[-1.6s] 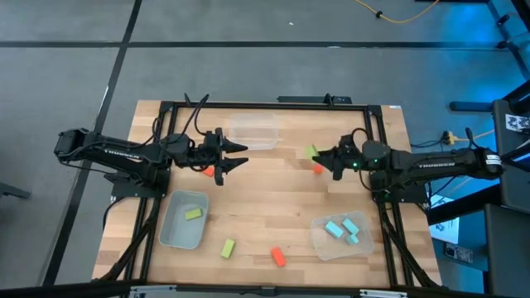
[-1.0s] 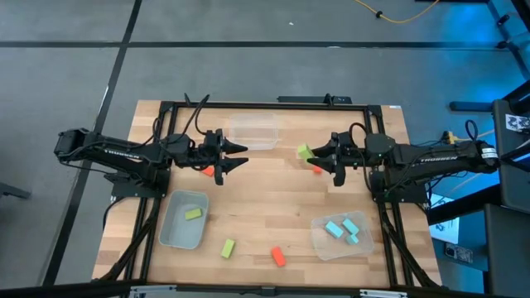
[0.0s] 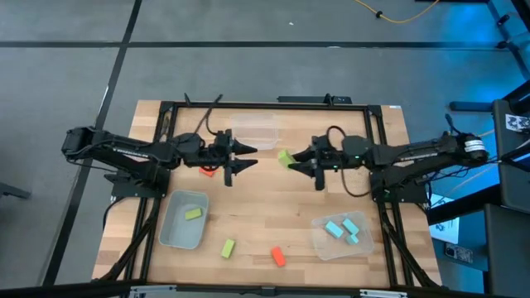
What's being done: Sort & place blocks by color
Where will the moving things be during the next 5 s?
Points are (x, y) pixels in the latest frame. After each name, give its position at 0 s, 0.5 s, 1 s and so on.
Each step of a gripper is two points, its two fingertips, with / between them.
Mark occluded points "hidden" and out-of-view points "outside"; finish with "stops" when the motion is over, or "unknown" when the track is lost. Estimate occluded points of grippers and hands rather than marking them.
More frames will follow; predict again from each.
green block: (287, 159) (283, 159) (279, 160) (277, 160) (276, 160) (265, 156) (248, 155) (240, 155) (233, 163) (212, 191) (195, 213)
robot's left gripper: (257, 151)/(258, 160) (273, 156)/(273, 167) (276, 153)/(276, 163) (277, 153)/(277, 164) (277, 155)/(277, 162) (265, 149)/(264, 156) (245, 153)/(245, 160) (238, 150)/(238, 156) (238, 154)/(237, 161) (209, 188)/(208, 194) (188, 222)/(188, 228)
robot's right gripper: (289, 166)/(289, 160) (280, 165)/(280, 158) (280, 166)/(280, 159) (280, 167)/(280, 160) (280, 168)/(280, 159) (300, 163)/(303, 147) (310, 170)/(314, 156) (308, 167)/(310, 152) (308, 167)/(310, 152) (309, 171)/(309, 156) (309, 171)/(309, 156)

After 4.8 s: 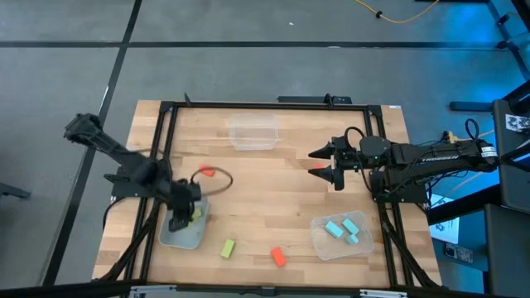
green block: (195, 213) hidden hidden hidden hidden (188, 226) stops
robot's left gripper: (192, 214)/(193, 220) (191, 221)/(191, 227) (190, 225)/(190, 232) (191, 223)/(190, 231) (191, 223)/(190, 232) (207, 196)/(207, 206) (235, 150)/(235, 160) (243, 155)/(241, 163) stops

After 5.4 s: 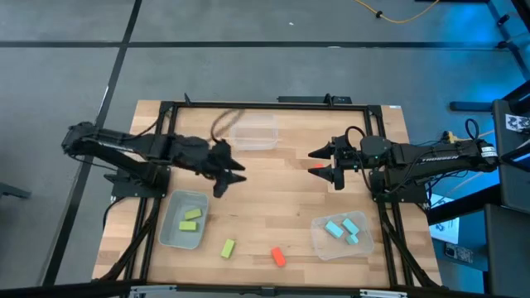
robot's left gripper: (245, 170)/(247, 179) (240, 227)/(247, 235) (229, 248)/(237, 254) (224, 245)/(232, 251) (225, 246)/(233, 252) (224, 245)/(232, 251) (229, 248)/(236, 255) (229, 251)/(234, 259) (228, 252)/(233, 261) stops

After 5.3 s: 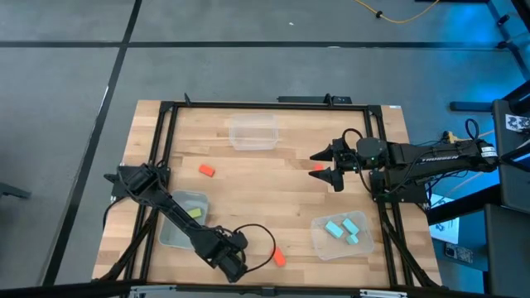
green block: hidden hidden hidden (248, 220) (242, 193) (235, 165) (235, 163) (238, 168) hidden hidden hidden
robot's left gripper: (229, 250)/(235, 262) (228, 246)/(232, 258) (232, 251)/(234, 257) (247, 220)/(248, 228) (242, 170)/(242, 178) (239, 161)/(238, 167) (240, 161)/(239, 167) (242, 169)/(241, 175) (198, 189)/(198, 195) (181, 202)/(181, 209) (184, 202)/(185, 208)

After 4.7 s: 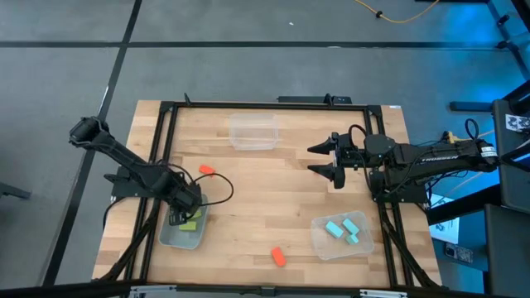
robot's left gripper: (183, 201)/(183, 208) (185, 201)/(185, 208) (183, 204)/(184, 212) (213, 184)/(214, 194) (243, 154)/(241, 164) stops
robot's right gripper: (308, 167)/(308, 150) (308, 167)/(308, 150) (308, 167)/(308, 150) (308, 167)/(308, 150) (308, 166)/(308, 150) (308, 166)/(308, 149) (308, 161)/(309, 149) (319, 156)/(334, 154) (315, 161)/(332, 159) (311, 167)/(328, 167) (313, 166)/(326, 167)

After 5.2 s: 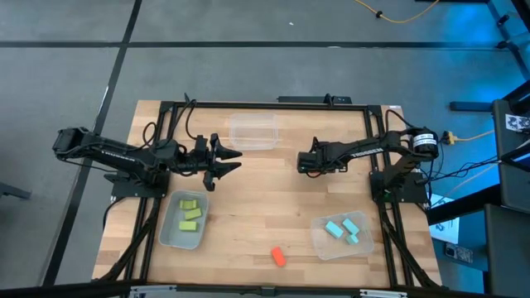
red-orange block: (318, 169) hidden (320, 179) (302, 174) (289, 168) (287, 165) (280, 156) (262, 132) hidden hidden hidden
robot's right gripper: (315, 167)/(323, 167) (316, 168)/(324, 168) (329, 173)/(335, 170) (297, 177)/(298, 174) (286, 165)/(287, 159) (286, 165)/(287, 159) (282, 161)/(283, 155) (259, 133)/(263, 129) (260, 136)/(266, 133) stops

